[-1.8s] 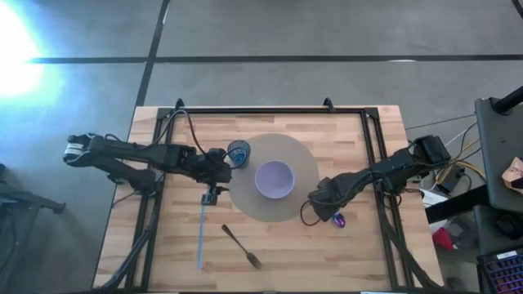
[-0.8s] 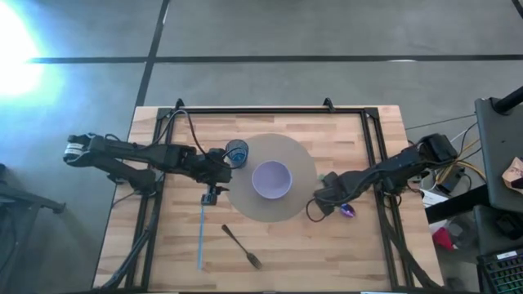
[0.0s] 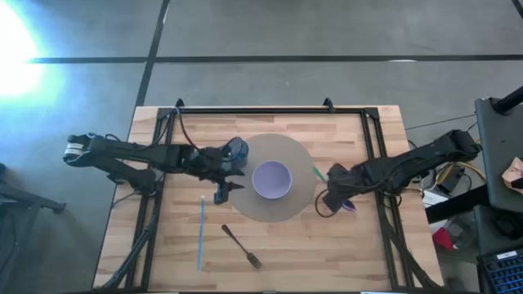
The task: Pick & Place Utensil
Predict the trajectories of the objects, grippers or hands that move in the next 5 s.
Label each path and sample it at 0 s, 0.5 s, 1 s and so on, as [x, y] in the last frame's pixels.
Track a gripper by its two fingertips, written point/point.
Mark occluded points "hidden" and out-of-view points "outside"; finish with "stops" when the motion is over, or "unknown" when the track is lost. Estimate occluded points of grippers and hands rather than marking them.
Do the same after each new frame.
iridescent metal spoon: [336, 191] [310, 173] [297, 163] [288, 158] [280, 158] [278, 158] [278, 158] [277, 158] [276, 158] [273, 162] [274, 167]
robot's left gripper: [244, 175]/[244, 186] [256, 165]/[257, 177] [259, 152]/[261, 164] [259, 148]/[261, 159] [266, 143]/[269, 154] [277, 144]/[279, 155] [276, 149]/[277, 152] [277, 150]/[277, 151] [276, 151]/[276, 151] [275, 157]/[275, 157] [276, 165]/[276, 165]
robot's right gripper: [334, 192]/[334, 192] [309, 175]/[309, 174] [295, 161]/[295, 161] [288, 156]/[288, 156] [281, 156]/[281, 156] [277, 156]/[278, 156] [277, 156]/[278, 156] [277, 156]/[277, 156] [277, 157]/[281, 153] [283, 171]/[286, 163] [281, 166]/[284, 158]

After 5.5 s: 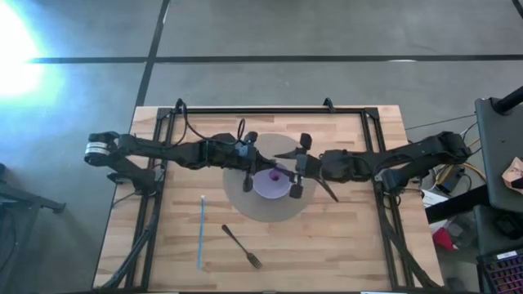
iridescent metal spoon: [275, 171] [275, 171] [274, 171] [281, 166] [288, 161] [296, 156] [300, 156] [297, 160] [291, 164] [286, 169] [281, 172]
robot's left gripper: [276, 166]/[276, 166] [276, 166]/[276, 166] [276, 165]/[276, 166] [276, 162]/[275, 169] [270, 153]/[270, 166] [255, 146]/[255, 159] [244, 150]/[245, 162] [242, 152]/[242, 164] stops
robot's right gripper: [273, 165]/[275, 156] [270, 162]/[271, 158] [271, 160]/[271, 160] [271, 161]/[271, 161] [279, 157]/[279, 156] [298, 144]/[298, 144] [316, 138]/[316, 138] [316, 140]/[317, 140] [299, 145]/[299, 145] [293, 149]/[293, 149] [292, 151]/[292, 151]

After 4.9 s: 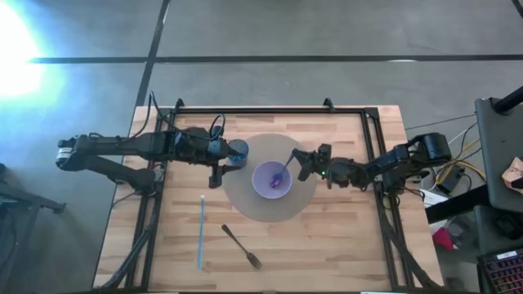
robot's left gripper: [240, 155]/[240, 167] [240, 155]/[240, 167] [240, 155]/[240, 167] [240, 155]/[240, 167] [240, 155]/[240, 167] [240, 155]/[240, 167] [237, 157]/[237, 168] [219, 158]/[222, 169] [207, 173]/[214, 180] [209, 181]/[217, 187] [204, 192]/[212, 198]
robot's right gripper: [293, 151]/[293, 151] [291, 152]/[291, 152] [292, 153]/[292, 153] [292, 154]/[293, 153] [291, 156]/[295, 152] [290, 156]/[296, 149] [294, 151]/[302, 143] [304, 145]/[312, 136] [310, 141]/[318, 132] [315, 134]/[324, 126] [317, 133]/[326, 125]

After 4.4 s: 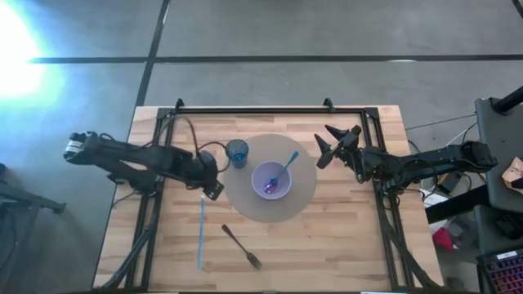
blue straw: [201, 233] [201, 233] [201, 233] [201, 233] [201, 234] [199, 234] [191, 232] [188, 229] [190, 224] [198, 216] [211, 202]
robot's left gripper: [209, 179]/[216, 186] [206, 189]/[214, 195] [197, 198]/[206, 203] [198, 207]/[207, 211] [196, 209]/[205, 213] [194, 211]/[201, 214] [195, 212]/[198, 214] [197, 213]/[198, 213] [204, 207]/[204, 207] [213, 195]/[213, 195] [222, 186]/[222, 186]
robot's right gripper: [315, 134]/[324, 126] [317, 133]/[326, 125] [317, 133]/[326, 125] [317, 133]/[326, 125] [317, 132]/[326, 125] [317, 132]/[326, 125] [317, 132]/[326, 125] [317, 132]/[326, 125] [317, 133]/[326, 125] [312, 140]/[320, 131] [309, 146]/[315, 136]

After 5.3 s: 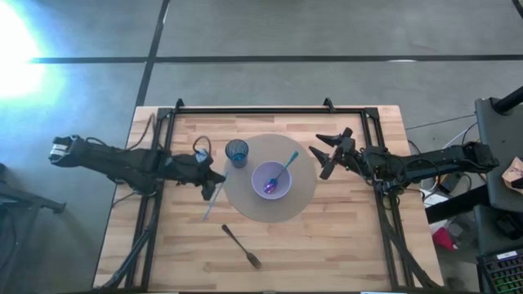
blue straw: [217, 193] [224, 167] [228, 153] [227, 137] [229, 136] [232, 138] [231, 141] [229, 143] [226, 141] stops
robot's left gripper: [225, 178]/[225, 178] [229, 153]/[229, 153] [230, 139]/[230, 139] [226, 120]/[226, 120] [230, 122]/[230, 122] [232, 126]/[232, 126] [231, 129]/[231, 129] [226, 128]/[226, 128] [221, 128]/[221, 128] stops

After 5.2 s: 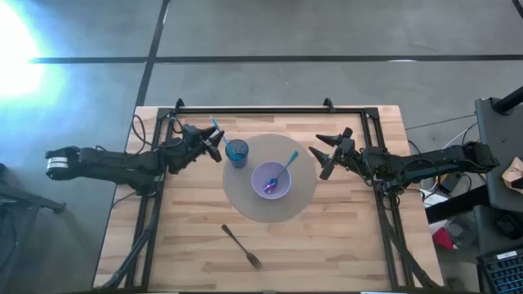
robot's left gripper: [218, 126]/[224, 130] [218, 122]/[226, 128] [217, 119]/[225, 126] [213, 113]/[221, 120] [212, 110]/[219, 118] [220, 128]/[224, 140] [232, 162]/[231, 174] [237, 197]/[233, 209] [245, 216]/[240, 227] [246, 226]/[240, 237] [242, 230]/[236, 240]
robot's right gripper: [309, 147]/[315, 136] [309, 147]/[315, 136] [309, 147]/[315, 136] [309, 147]/[315, 136] [309, 147]/[315, 136] [308, 149]/[314, 139] [306, 158]/[310, 148] [308, 175]/[308, 164] stops

